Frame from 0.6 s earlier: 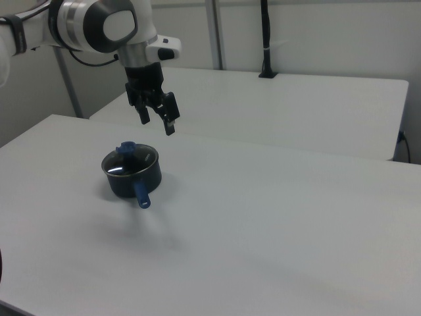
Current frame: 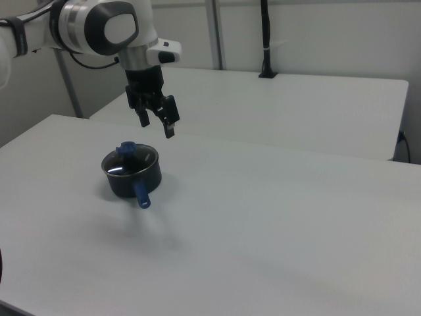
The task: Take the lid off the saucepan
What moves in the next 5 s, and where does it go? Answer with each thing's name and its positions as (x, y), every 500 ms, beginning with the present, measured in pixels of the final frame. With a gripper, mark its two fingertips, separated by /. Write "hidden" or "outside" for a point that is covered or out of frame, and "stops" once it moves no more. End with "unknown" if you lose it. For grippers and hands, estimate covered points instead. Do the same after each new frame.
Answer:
glass lid with blue knob: (130, 159) (130, 159) (130, 159) (130, 159) (131, 159) (131, 159) (132, 153) (171, 163) (208, 181) (222, 207) (224, 212)
gripper: (171, 136)/(148, 126) (167, 140)/(144, 131) (151, 144)/(129, 136) (141, 150)/(122, 143) (138, 152)/(118, 145) (135, 154)/(122, 149) (136, 148)/(123, 143) (164, 144)/(150, 140) (222, 177)/(206, 171) (232, 202)/(216, 196) (232, 207)/(213, 198)

